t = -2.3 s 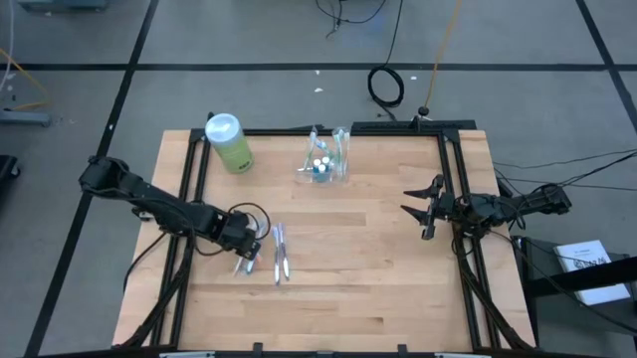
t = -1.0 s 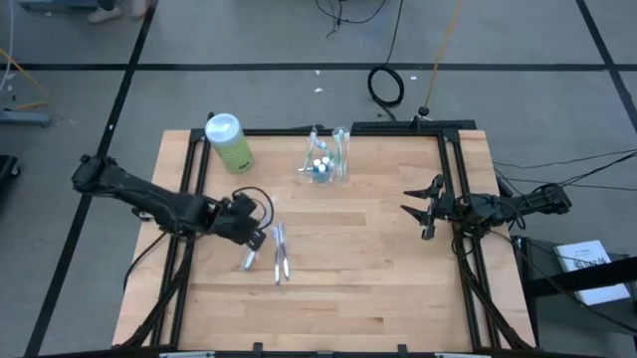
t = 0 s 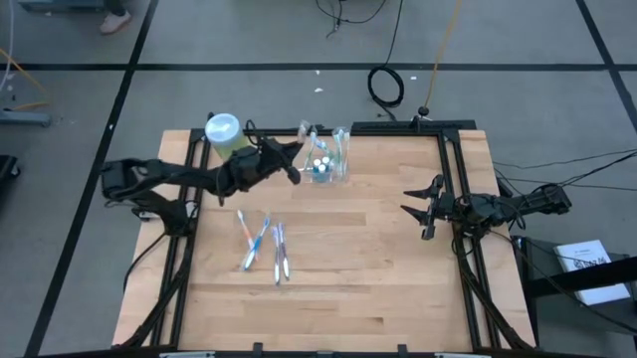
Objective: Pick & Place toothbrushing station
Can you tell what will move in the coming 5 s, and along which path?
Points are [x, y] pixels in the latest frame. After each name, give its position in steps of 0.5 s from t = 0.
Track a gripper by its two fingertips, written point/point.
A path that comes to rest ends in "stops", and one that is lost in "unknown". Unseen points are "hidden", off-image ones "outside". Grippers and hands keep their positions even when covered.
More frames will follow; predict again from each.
white-grey toothbrush: [300, 145] [306, 148] [308, 150] [308, 152] [309, 153] stops
robot's left gripper: [302, 142]/[302, 143] [308, 146]/[308, 147] [308, 151]/[309, 151] [307, 154]/[307, 154] [309, 155]/[309, 156] [311, 159]/[311, 160] [310, 156]/[315, 161] [304, 146]/[311, 154] [278, 206]/[282, 215] [259, 240]/[264, 248] [254, 241]/[261, 247]

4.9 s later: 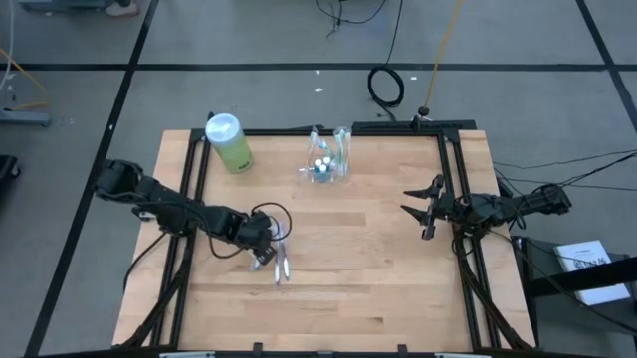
blue and white toothbrush: [257, 244] [257, 243] [257, 243] [261, 239] [267, 234] [286, 220] [302, 190] [303, 161] [302, 153] stops
orange and white toothbrush: [249, 236] [245, 236] [241, 236] [238, 236] stops
robot's left gripper: [256, 240]/[263, 247] [246, 240]/[253, 246] [243, 240]/[252, 245] [250, 243]/[251, 244] [265, 235]/[265, 235] [286, 218]/[287, 218] [305, 190]/[305, 190] [307, 163]/[307, 163] [301, 148]/[301, 148] stops

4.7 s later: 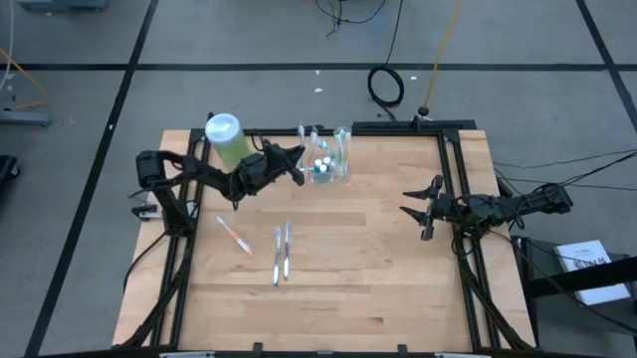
robot's left gripper: [304, 147]/[304, 147] [305, 151]/[305, 151] [305, 153]/[305, 154] [308, 157]/[308, 158] [305, 155]/[308, 157] [302, 150]/[309, 157] [300, 144]/[307, 153] [287, 184]/[292, 195] [241, 231]/[251, 235] [218, 238]/[229, 237] [218, 226]/[229, 225]

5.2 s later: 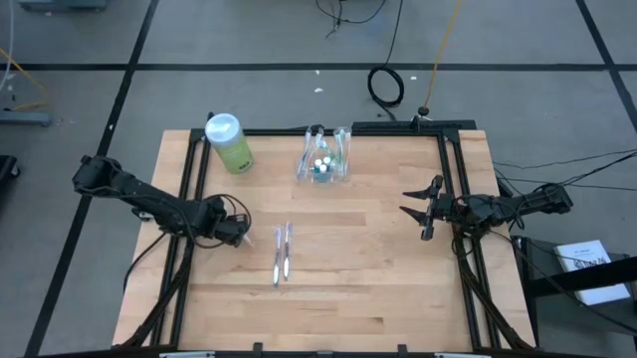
orange and white toothbrush: [237, 227] [244, 225] [246, 225] [255, 226] [254, 230] [254, 230] [254, 230] [254, 229] [254, 228] [257, 220] [268, 198]
robot's left gripper: [218, 226]/[229, 225] [233, 218]/[244, 217] [236, 218]/[247, 217] [248, 223]/[258, 225] [246, 224]/[256, 227] [245, 235]/[256, 238] [238, 238]/[249, 241] [240, 243]/[250, 246] [241, 243]/[250, 245] [248, 238]/[249, 238] [271, 217]/[272, 217]

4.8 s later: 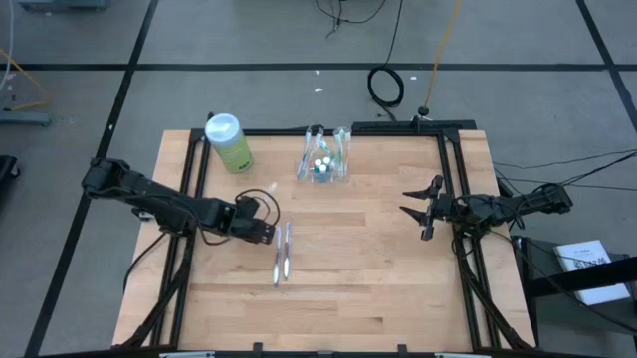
orange and white toothbrush: [262, 208] [278, 184] [292, 163] [295, 150] [293, 144] [300, 146] [307, 151] stops
robot's left gripper: [260, 226]/[260, 227] [279, 186]/[279, 186] [298, 165]/[298, 165] [306, 155]/[306, 156] [295, 154]/[295, 154] [300, 159]/[300, 159] [309, 163]/[309, 163] [311, 167]/[311, 167] [308, 164]/[310, 166] [306, 161]/[312, 167] [296, 153]/[303, 160]

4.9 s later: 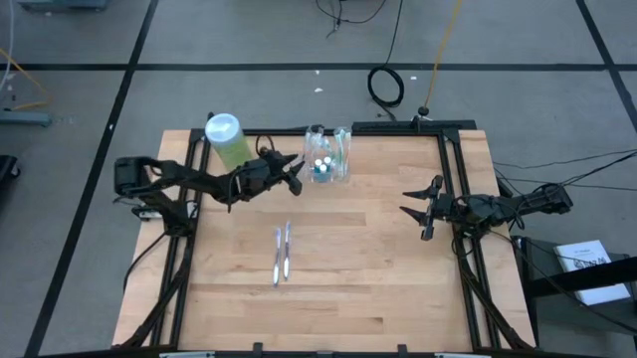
purple and white toothbrush: [277, 257] [277, 257] [277, 257] [277, 257] [277, 257] [277, 257] [277, 257] [274, 258] [272, 256] [272, 244] [274, 224]
robot's left gripper: [299, 155]/[305, 162] [301, 135]/[308, 142] [309, 126]/[317, 132] [308, 127]/[315, 134] [302, 175]/[306, 184] [281, 231]/[287, 238] [271, 250]/[278, 255] [266, 257]/[274, 261] [267, 256]/[274, 259] [267, 254]/[267, 254] [272, 227]/[273, 228]

